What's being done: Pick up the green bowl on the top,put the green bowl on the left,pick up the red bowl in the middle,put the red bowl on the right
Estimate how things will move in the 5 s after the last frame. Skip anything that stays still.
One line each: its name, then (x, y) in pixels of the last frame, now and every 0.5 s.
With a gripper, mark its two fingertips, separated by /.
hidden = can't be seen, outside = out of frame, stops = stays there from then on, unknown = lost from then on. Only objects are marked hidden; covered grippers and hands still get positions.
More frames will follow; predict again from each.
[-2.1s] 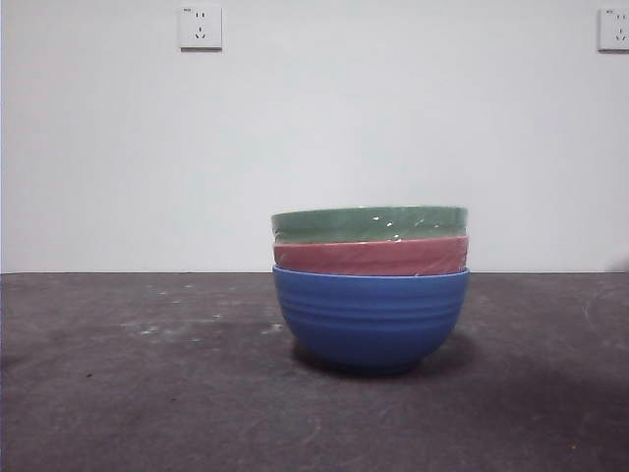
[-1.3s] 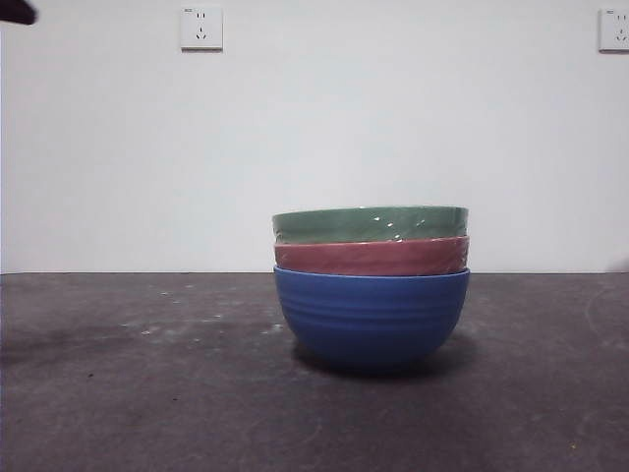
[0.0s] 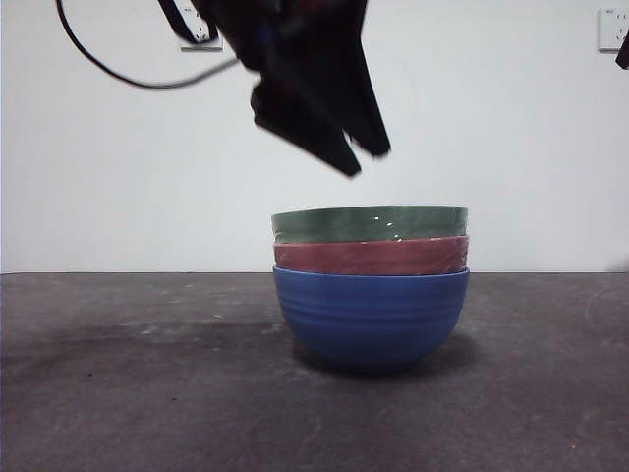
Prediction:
green bowl: (371, 257) (370, 257) (356, 249) (318, 92) (180, 201) (136, 297) (130, 311) stops
red bowl: (371, 287) (371, 287) (359, 283) (365, 286) (365, 286) (365, 286) (365, 286) (365, 286) (365, 286) (370, 287) (385, 241)
blue bowl: (371, 318) (371, 317) (360, 312) (365, 317) (365, 317) (365, 317) (365, 317) (365, 317) (365, 317) (369, 316) (374, 317)
left gripper: (382, 151)/(354, 171) (379, 225)/(352, 230) (376, 218)/(370, 214) (355, 37)/(349, 32) (229, 172)/(223, 167) (199, 279)/(190, 271) (149, 217)/(137, 211) (34, 51)/(26, 51) (9, 37)/(0, 39) stops
right gripper: (619, 63)/(627, 67) (619, 63)/(627, 67) (619, 63)/(627, 67) (619, 63)/(627, 67) (619, 63)/(627, 67) (612, 69)/(622, 71) (530, 60)/(546, 70) (364, 48)/(394, 73) (311, 218)/(344, 225) (320, 258)/(335, 254) (332, 212)/(340, 207)

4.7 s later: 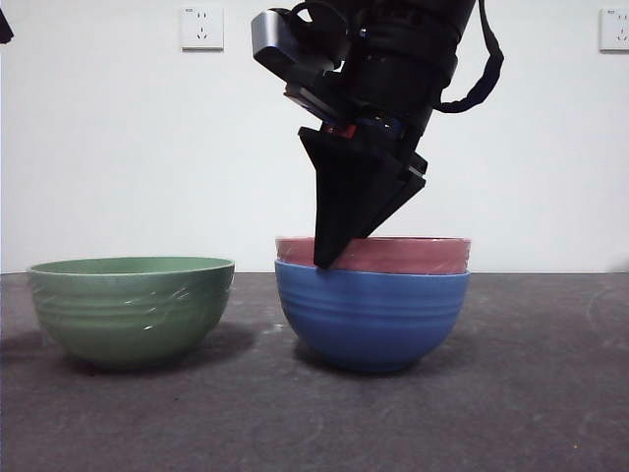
red bowl: (372, 287) (390, 220) (502, 198) (550, 271) (542, 312) stops
blue bowl: (371, 316) (375, 317) (376, 318) (362, 314) (350, 311) stops
left gripper: (9, 37)/(0, 39) (10, 37)/(0, 39) (10, 36)/(0, 38) (10, 36)/(0, 38) (15, 32)/(0, 33) (23, 27)/(0, 26) (27, 27)/(0, 25) outside outside outside outside
right gripper: (322, 264)/(330, 258) (336, 189)/(344, 184) (442, 171)/(449, 165) (479, 239)/(487, 232) (467, 186)/(489, 186) (523, 71)/(557, 78) (596, 22)/(627, 28) outside outside outside outside

